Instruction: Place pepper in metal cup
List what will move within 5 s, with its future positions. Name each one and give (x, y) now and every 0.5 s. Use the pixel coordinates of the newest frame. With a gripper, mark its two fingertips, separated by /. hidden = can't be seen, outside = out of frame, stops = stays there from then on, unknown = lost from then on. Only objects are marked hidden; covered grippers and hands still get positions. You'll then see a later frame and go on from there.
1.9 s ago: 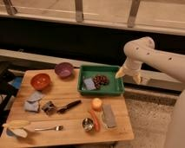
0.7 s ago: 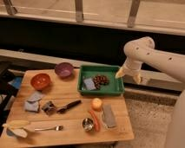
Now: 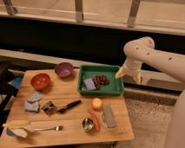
robot's right gripper: (119, 77)/(140, 83) (114, 82)/(134, 86) (109, 90)/(129, 92) (103, 97)/(123, 96) (101, 98)/(121, 97) (92, 102)/(112, 98) (88, 106)/(107, 101) (87, 107)/(105, 102) (86, 108)/(104, 103) (86, 111)/(105, 105) (86, 114)/(104, 108)

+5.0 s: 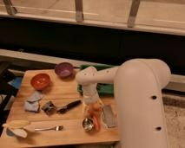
red chili pepper: (95, 120) (95, 120) (95, 120) (95, 120) (91, 120) (92, 115) (95, 111) (91, 111) (85, 114) (84, 114) (82, 115)
metal cup: (88, 124) (88, 124) (88, 124) (88, 124) (84, 125) stops
round orange fruit: (96, 105) (95, 105) (95, 105) (95, 103) (95, 101) stops
robot's right gripper: (86, 114)/(104, 108) (87, 116)/(105, 111) (86, 116)/(104, 111) (89, 115)/(99, 112) (91, 113)/(92, 112) (93, 108)/(94, 107) (97, 102)/(98, 101) (93, 102)/(94, 101) (85, 104)/(86, 104) (84, 104)/(86, 104) (81, 106)/(83, 105)

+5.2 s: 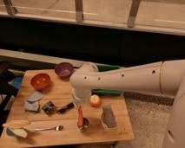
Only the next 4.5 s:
red chili pepper: (80, 116) (82, 115) (83, 115) (86, 117) (83, 119) (82, 120) (84, 122) stops
robot's right gripper: (80, 106)/(82, 105) (80, 106)/(81, 106) (82, 105)/(84, 105) (87, 107)/(88, 107) (84, 109)/(85, 108) (83, 110)/(85, 110) (84, 111)/(86, 110) (79, 111)/(91, 109) (79, 111)/(91, 108) (79, 110)/(91, 107)

